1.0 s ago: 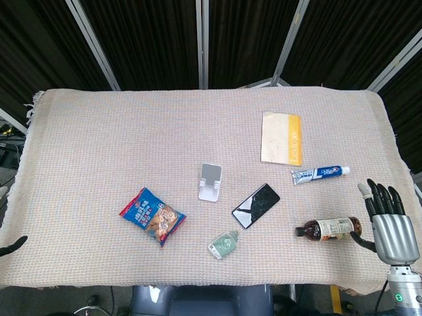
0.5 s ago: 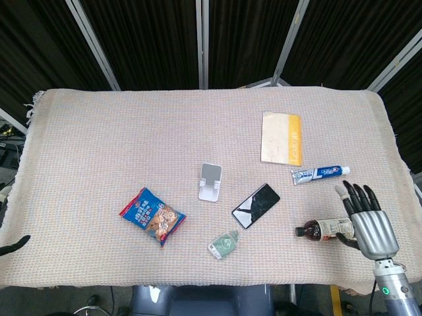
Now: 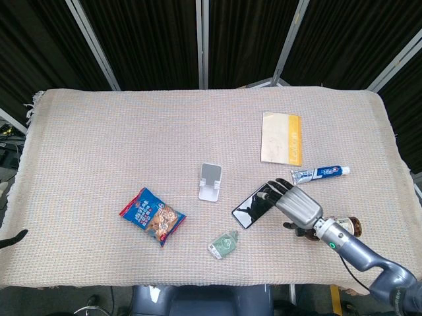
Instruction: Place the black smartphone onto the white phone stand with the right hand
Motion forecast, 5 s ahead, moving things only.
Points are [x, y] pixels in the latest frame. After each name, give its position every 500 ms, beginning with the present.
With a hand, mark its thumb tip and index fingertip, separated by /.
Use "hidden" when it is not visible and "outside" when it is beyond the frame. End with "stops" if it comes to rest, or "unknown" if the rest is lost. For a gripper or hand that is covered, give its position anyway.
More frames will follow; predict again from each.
black smartphone: [256, 206] [256, 206] [256, 206] [260, 205] [259, 186] [233, 159] [216, 167] [212, 170] [213, 171] [210, 165] [212, 167]
right robot hand: [284, 224]/[258, 194] [270, 218]/[245, 201] [264, 217]/[240, 204] [265, 216]/[245, 205] [266, 196]/[243, 186] [244, 165]/[221, 153] [228, 168]/[203, 162] [226, 169]/[200, 165] [226, 171]/[200, 168] [223, 170]/[196, 166] [237, 166]/[211, 158]

